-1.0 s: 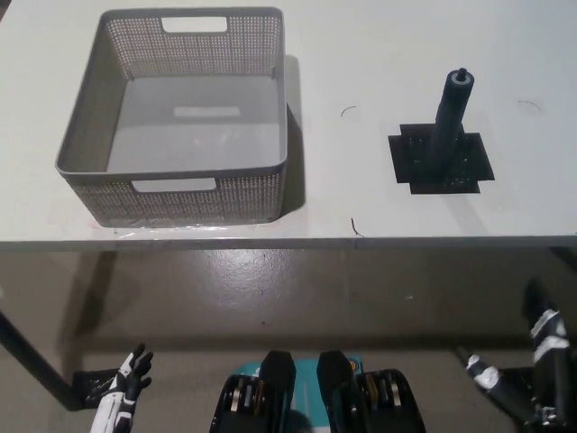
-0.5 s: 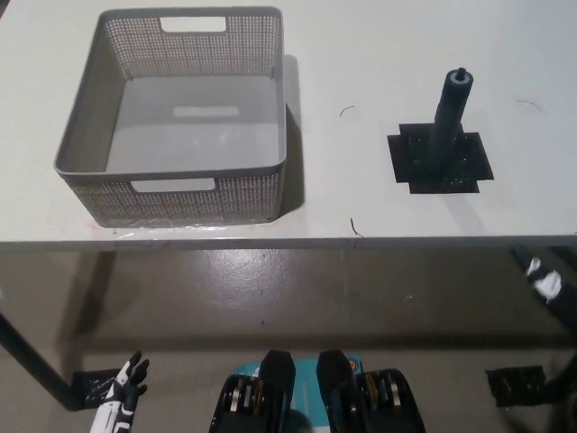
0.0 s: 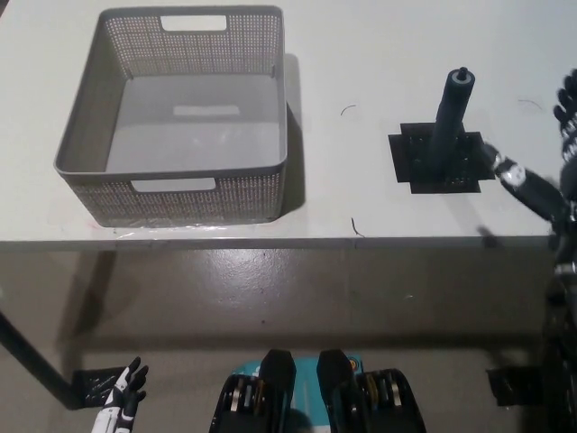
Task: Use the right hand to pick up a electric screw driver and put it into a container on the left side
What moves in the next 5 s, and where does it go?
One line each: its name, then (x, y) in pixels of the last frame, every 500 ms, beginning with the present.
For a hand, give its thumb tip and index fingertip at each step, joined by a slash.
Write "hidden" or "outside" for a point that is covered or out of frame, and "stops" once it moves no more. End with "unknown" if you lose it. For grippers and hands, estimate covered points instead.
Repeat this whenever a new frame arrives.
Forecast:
black cylindrical electric screwdriver: (448, 123) (448, 123) (448, 123) (446, 122) (437, 121) (440, 109) (437, 53) (367, 38) (285, 36) (225, 39) (215, 87)
left robot hand: (139, 357)/(147, 366) (140, 359)/(147, 368) (140, 359)/(148, 368) (145, 359)/(152, 368) (147, 355)/(155, 364) (149, 356)/(157, 365) (150, 369)/(157, 378) (152, 389)/(158, 400) (156, 405)/(163, 416) (159, 414)/(166, 425) (167, 416)/(173, 427)
right robot hand: (483, 145)/(575, 70) (457, 130)/(517, 69) (444, 128)/(490, 85) (419, 98)/(437, 77) (414, 100)/(427, 73) (422, 88)/(432, 58) (416, 27)/(417, 11) (342, 11)/(341, 0) (255, 8)/(256, 0) (191, 10)/(194, 0) (186, 65)/(186, 43)

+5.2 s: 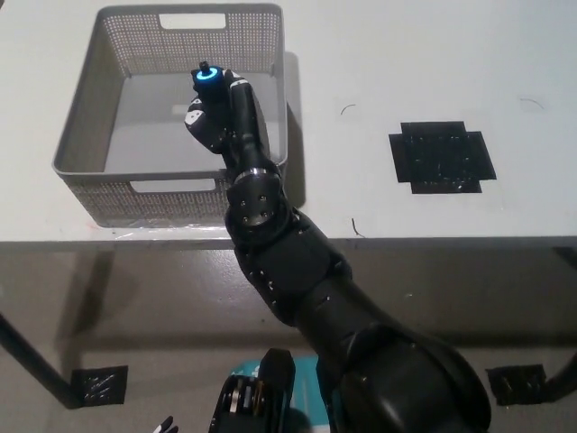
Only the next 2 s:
black cylindrical electric screwdriver: (220, 118) (224, 123) (207, 147) stops
left robot hand: (171, 417)/(178, 428) (175, 410)/(182, 421) (179, 412)/(190, 428) (179, 408)/(191, 424) (179, 403)/(186, 415)
right robot hand: (196, 99)/(193, 72) (197, 95)/(204, 60) (188, 96)/(225, 44) (235, 60)/(296, 9) (341, 131)/(409, 59)

